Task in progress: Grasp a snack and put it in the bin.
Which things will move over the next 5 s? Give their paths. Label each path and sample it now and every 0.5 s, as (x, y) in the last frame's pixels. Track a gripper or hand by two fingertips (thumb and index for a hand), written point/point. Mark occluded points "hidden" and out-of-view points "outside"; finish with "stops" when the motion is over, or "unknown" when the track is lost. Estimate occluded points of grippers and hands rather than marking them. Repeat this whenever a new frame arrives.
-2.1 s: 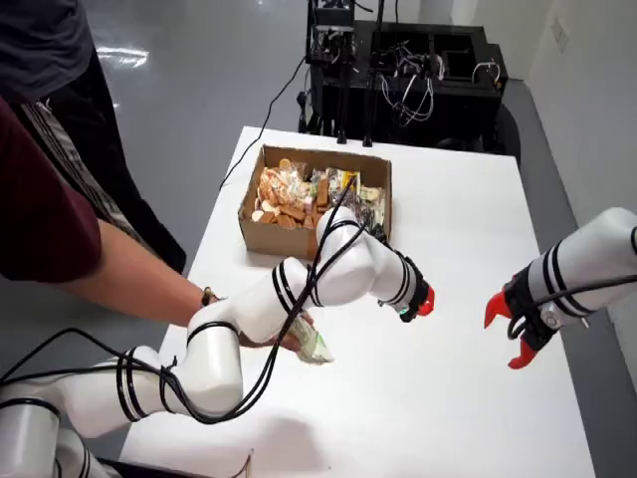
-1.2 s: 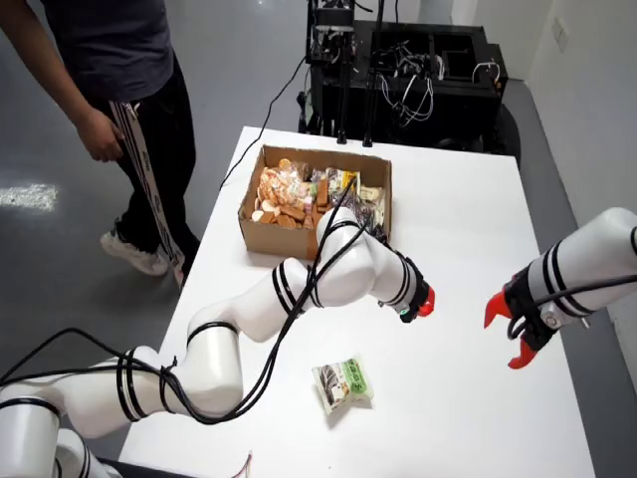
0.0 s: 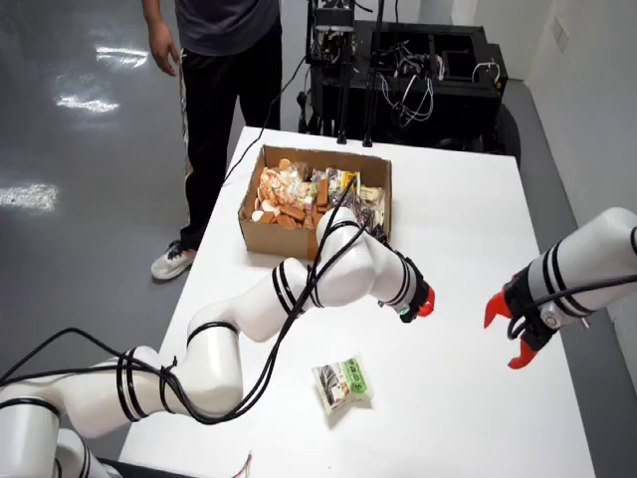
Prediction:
left gripper: (432, 310)/(429, 296) (432, 310)/(429, 296) (432, 310)/(429, 296) (432, 310)/(429, 296) (429, 305)/(427, 289) (408, 308)/(406, 286) (376, 319)/(374, 287) (341, 355)/(340, 314) (354, 372)/(350, 332) (352, 387)/(348, 344) (347, 400)/(344, 355)
hand on the left: (178, 64)/(174, 76) (173, 67)/(170, 79) (164, 65)/(160, 78) (162, 64)/(158, 77) (162, 66)/(159, 80) (162, 63)/(159, 77) (159, 60)/(156, 74) (154, 58)/(151, 71) (158, 57)/(155, 71) stops

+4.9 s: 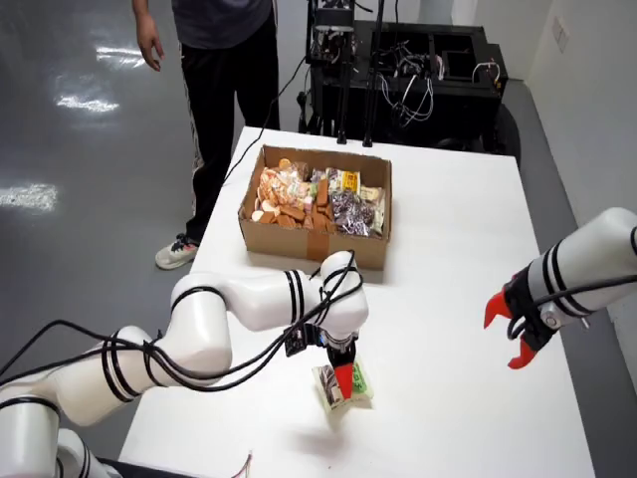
green and white snack packet: (342, 383) (342, 383) (339, 378) (340, 368) (350, 330) (358, 264) (355, 198) (346, 203) (341, 222) hidden (341, 222)
left gripper: (347, 398)/(344, 354) (347, 407)/(344, 361) (346, 394)/(344, 366) (345, 380)/(344, 365) (355, 342)/(353, 332) (360, 271)/(358, 262) (355, 202)/(353, 195) (344, 190)/(343, 168) (340, 198)/(339, 169) (354, 220)/(353, 195) (381, 282)/(379, 259)

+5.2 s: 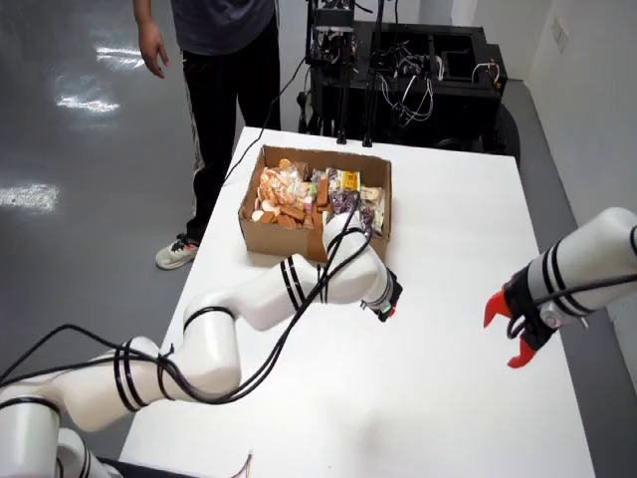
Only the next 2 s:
left gripper: (393, 313)/(390, 291) (387, 368)/(388, 346) (402, 377)/(404, 357) (420, 366)/(422, 349) (433, 349)/(433, 332)

